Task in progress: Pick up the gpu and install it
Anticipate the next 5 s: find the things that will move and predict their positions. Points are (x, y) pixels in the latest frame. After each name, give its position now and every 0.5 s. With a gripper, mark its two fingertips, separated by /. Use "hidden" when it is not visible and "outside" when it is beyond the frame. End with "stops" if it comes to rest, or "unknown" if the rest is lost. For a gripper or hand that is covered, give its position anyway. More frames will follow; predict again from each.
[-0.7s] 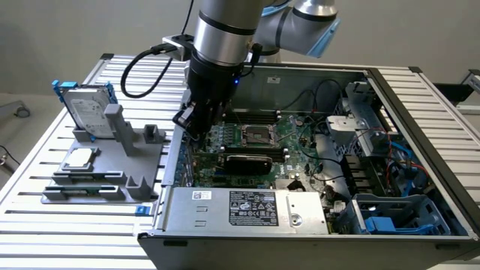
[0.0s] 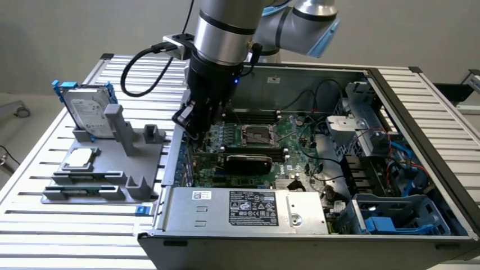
gripper: (195, 144)/(195, 144) (195, 144)/(195, 144) (194, 144)/(194, 144) (194, 143)/(194, 143) (194, 143)/(194, 143) (194, 144)/(194, 145) (194, 145)/(194, 145) (195, 143)/(195, 143) (199, 141)/(199, 142) (207, 142)/(207, 142) (214, 141)/(214, 141)

